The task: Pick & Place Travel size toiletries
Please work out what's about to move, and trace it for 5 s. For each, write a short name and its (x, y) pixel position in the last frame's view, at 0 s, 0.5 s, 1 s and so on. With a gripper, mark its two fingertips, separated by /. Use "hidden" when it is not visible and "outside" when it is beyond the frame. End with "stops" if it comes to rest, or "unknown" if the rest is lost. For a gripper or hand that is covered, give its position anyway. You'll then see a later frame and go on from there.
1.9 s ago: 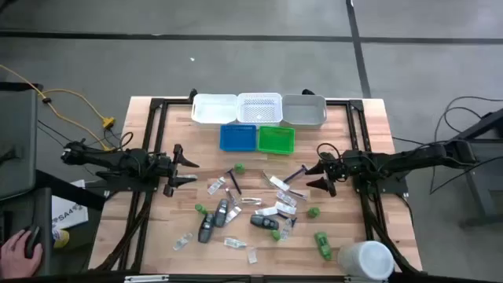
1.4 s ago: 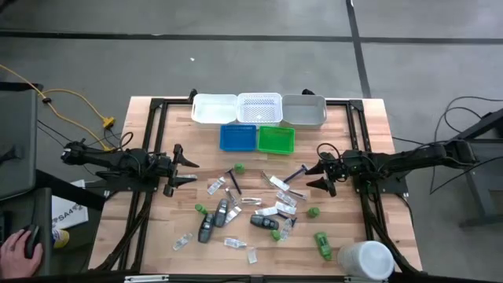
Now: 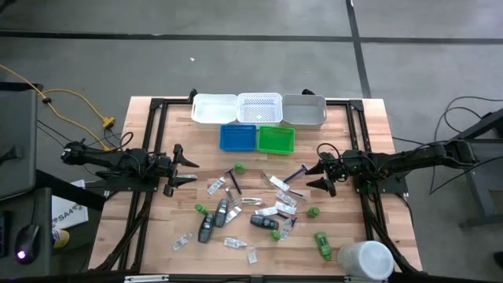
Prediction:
robot's right gripper: (306, 184)/(305, 174) (307, 185)/(304, 173) (307, 187)/(304, 175) (306, 185)/(303, 174) (310, 192)/(305, 183) (310, 191)/(308, 183) (320, 202)/(322, 195) (320, 222)/(325, 213) (319, 224)/(325, 214) (316, 220)/(323, 211) (317, 218)/(324, 209)

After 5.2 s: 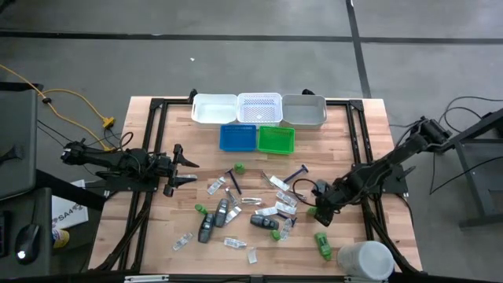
small green bottle: (313, 212) (313, 212) hidden hidden hidden hidden (307, 111) hidden hidden hidden hidden
robot's right gripper: (319, 212)/(325, 202) (314, 210)/(320, 199) (312, 213)/(317, 202) (314, 211)/(316, 207) (317, 192)/(320, 188) (319, 143)/(322, 140) (312, 110)/(316, 108) (306, 99)/(310, 97) (299, 107)/(303, 106) (294, 108)/(298, 107) (292, 107)/(297, 107)

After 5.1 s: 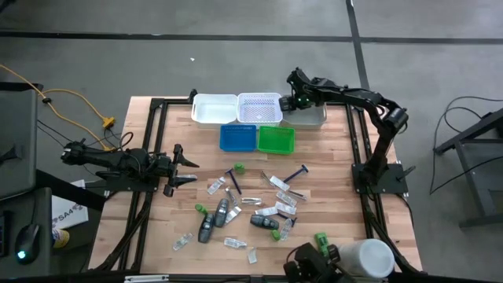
robot's right gripper: (291, 106)/(296, 106) (290, 106)/(296, 106) (290, 107)/(295, 106) (289, 108)/(294, 107) (290, 109)/(295, 108) (289, 108)/(299, 105) (299, 118)/(309, 114) (313, 157)/(325, 150) (320, 211)/(333, 206) (324, 236)/(337, 231) (319, 247)/(332, 243)

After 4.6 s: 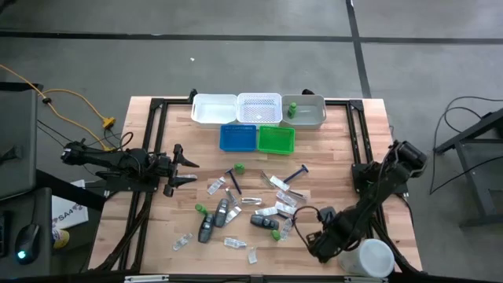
robot's right gripper: (325, 240)/(339, 236) (318, 247)/(332, 244) (320, 247)/(333, 244) (321, 247)/(330, 245) (320, 245)/(327, 243) (320, 238)/(327, 235) (319, 203)/(325, 198) (323, 162)/(327, 156) (319, 115)/(321, 109) (313, 97)/(310, 92) (315, 99)/(311, 94)

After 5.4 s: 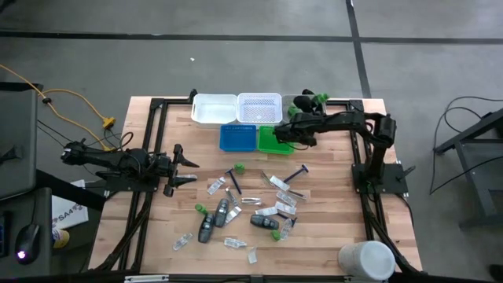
small green bottle: (317, 100) hidden (316, 118) (310, 108) (304, 114) (300, 135) (304, 143) (308, 144) (305, 142) (303, 143) (298, 150)
robot's left gripper: (200, 168)/(197, 180) (200, 168)/(197, 180) (200, 168)/(197, 180) (200, 168)/(197, 180) (200, 168)/(197, 180) (200, 168)/(197, 180) (199, 159)/(199, 171) (196, 146)/(198, 157) (204, 150)/(206, 161) (225, 154)/(227, 166) (255, 151)/(256, 164)
robot's right gripper: (320, 102)/(317, 98) (329, 116)/(332, 111) (311, 118)/(316, 116) (305, 112)/(310, 110) (304, 119)/(309, 116) (291, 140)/(295, 136) (305, 147)/(308, 144) (305, 147)/(308, 143) (302, 145)/(305, 141) (299, 148)/(302, 144) (295, 152)/(298, 148)

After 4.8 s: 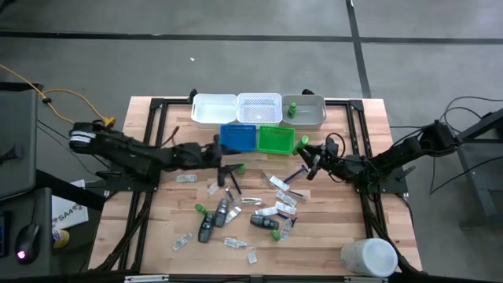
small green bottle: (300, 145) (295, 158) (292, 158) (287, 158) (285, 156) (285, 156) (285, 156) (285, 155) (285, 140) (285, 133) (285, 130)
robot's left gripper: (245, 153)/(246, 164) (269, 153)/(268, 167) (282, 151)/(281, 165) (289, 150)/(288, 164) (289, 149)/(289, 163) (292, 150)/(291, 164) (291, 153)/(290, 160) (290, 154)/(290, 159) (291, 139)/(292, 143) (293, 125)/(295, 129) (292, 124)/(294, 127)
robot's right gripper: (297, 149)/(300, 145) (292, 163)/(294, 157) (290, 163)/(291, 157) (283, 164)/(285, 158) (283, 162)/(285, 156) (283, 162)/(285, 156) (283, 162)/(285, 156) (283, 163)/(286, 156) (288, 168)/(292, 158) (291, 156)/(298, 146) (287, 152)/(295, 143)

